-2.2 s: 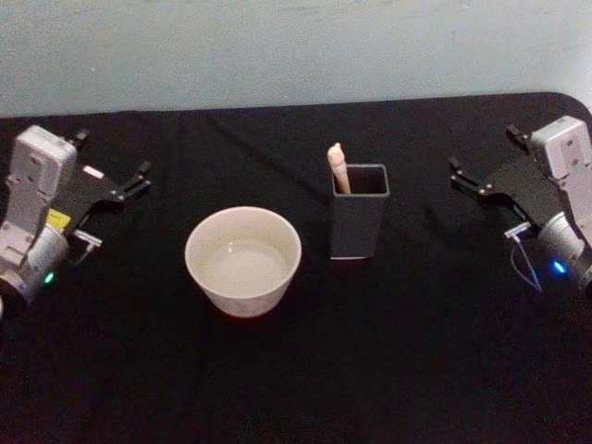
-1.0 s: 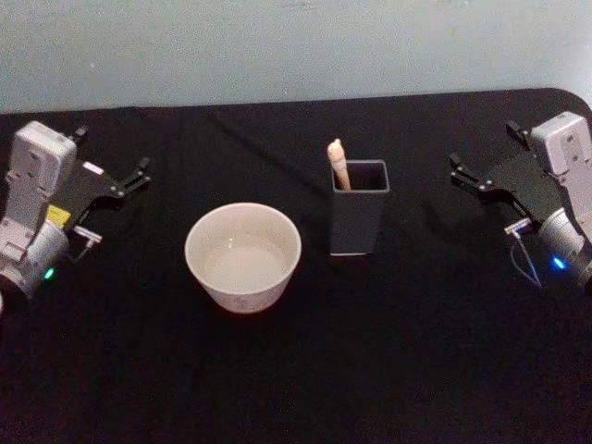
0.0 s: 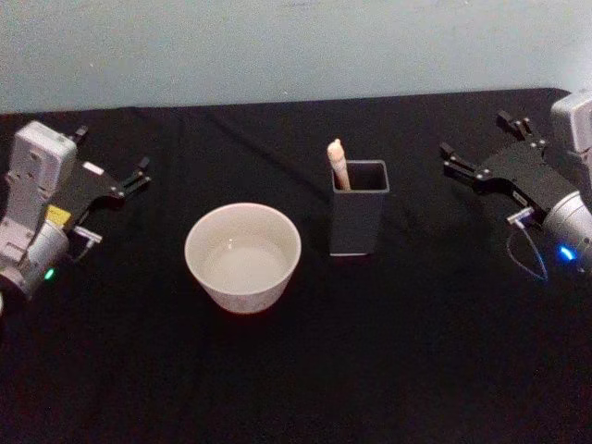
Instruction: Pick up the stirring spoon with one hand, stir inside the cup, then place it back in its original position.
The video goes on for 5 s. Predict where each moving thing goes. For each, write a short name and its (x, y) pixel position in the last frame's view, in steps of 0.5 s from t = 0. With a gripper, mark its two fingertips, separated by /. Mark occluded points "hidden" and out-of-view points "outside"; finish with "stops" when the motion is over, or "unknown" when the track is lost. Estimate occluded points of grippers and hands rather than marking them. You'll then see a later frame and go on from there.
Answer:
metal spoon with cream handle: (346, 192) (346, 192) (346, 192) (346, 192) (346, 192) (346, 192) (346, 192) (346, 192) (347, 190) (349, 185) (355, 159)
robot's right gripper: (447, 146)/(501, 116) (401, 146)/(449, 115) (347, 164)/(390, 131) (320, 165)/(363, 131) (313, 167)/(355, 132) (313, 165)/(355, 131) (313, 166)/(355, 132) (316, 163)/(351, 134) (326, 155)/(342, 142) (330, 152)/(340, 144) (344, 112)/(354, 105)

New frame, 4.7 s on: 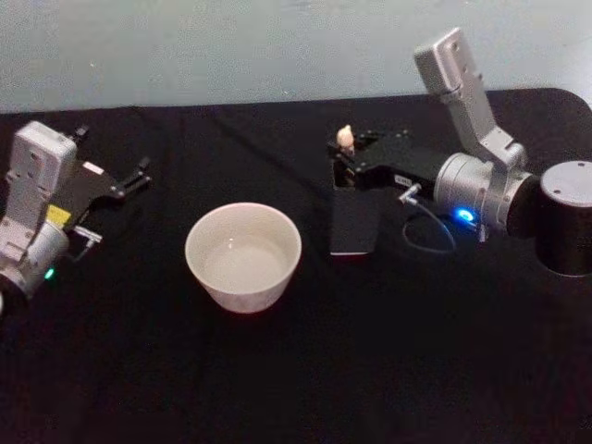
metal spoon with cream handle: (351, 182) (358, 143) (349, 124) (316, 135) (283, 145) (259, 160) (249, 181) (238, 203) (235, 215) (249, 214) (259, 224)
robot's right gripper: (333, 145)/(343, 137) (347, 95)/(358, 88) (350, 54)/(362, 47) (323, 39)/(335, 32) (271, 67)/(282, 58) (237, 127)/(247, 117) (223, 164)/(232, 154) (213, 181)/(223, 171) (216, 181)/(225, 171) (233, 177)/(242, 168) (244, 187)/(254, 177)

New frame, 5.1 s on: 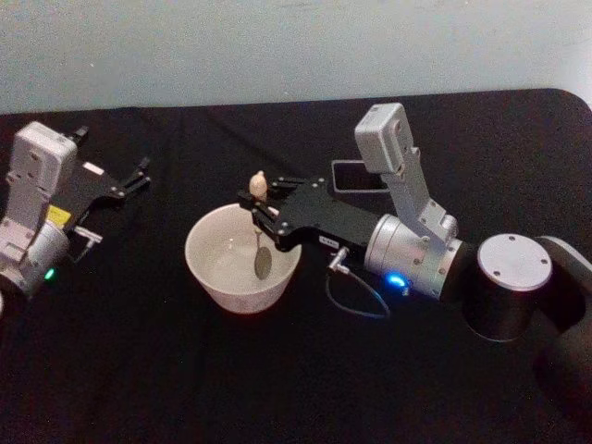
metal spoon with cream handle: (261, 226) (243, 235) (234, 220) (247, 208) (259, 215) (265, 228) (249, 239) (236, 227) (245, 209) (253, 209) (266, 221)
robot's right gripper: (244, 191)/(253, 181) (225, 201)/(234, 191) (216, 187)/(225, 177) (230, 172)/(240, 163) (244, 176)/(253, 167) (253, 190)/(262, 180) (232, 204)/(241, 194) (216, 190)/(225, 180) (230, 174)/(240, 166) (241, 176)/(250, 167) (257, 193)/(266, 184)

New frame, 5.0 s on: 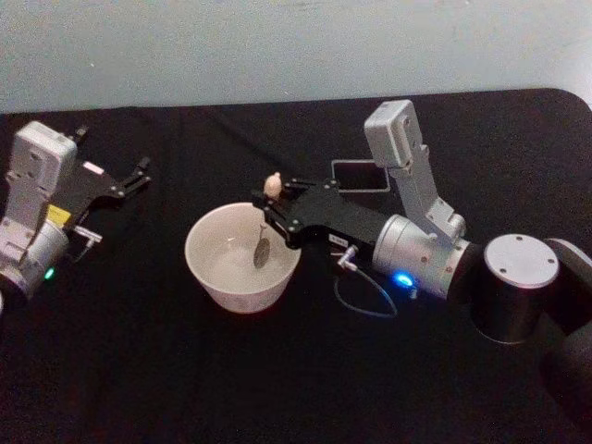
metal spoon with cream handle: (266, 221) (258, 238) (241, 240) (236, 218) (250, 210) (257, 207) (269, 166) (314, 113) (362, 108) (371, 125) (364, 160)
robot's right gripper: (257, 193)/(266, 184) (249, 213)/(258, 203) (231, 212)/(240, 201) (222, 188)/(231, 178) (239, 176)/(249, 168) (245, 171)/(254, 162) (255, 133)/(265, 124) (307, 58)/(318, 51) (356, 61)/(368, 54) (364, 81)/(376, 75) (358, 119)/(369, 114)

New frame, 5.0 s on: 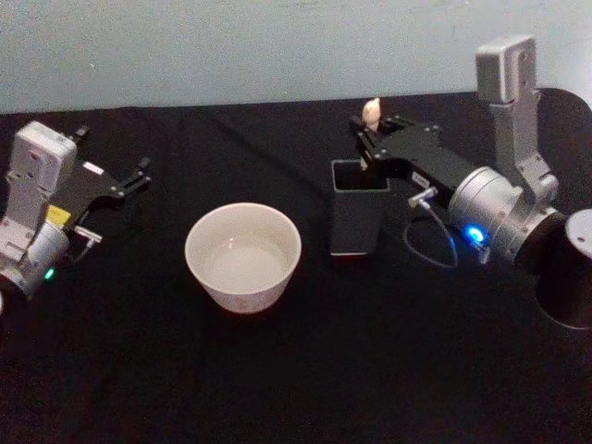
metal spoon with cream handle: (364, 160) (359, 179) (357, 187) (351, 191) stops
robot's right gripper: (358, 119)/(369, 114) (349, 143)/(361, 138) (348, 148)/(359, 143) (338, 150)/(367, 137) (327, 155)/(379, 133) (356, 84)/(413, 69) (410, 97)/(469, 87) (400, 127)/(456, 115) stops

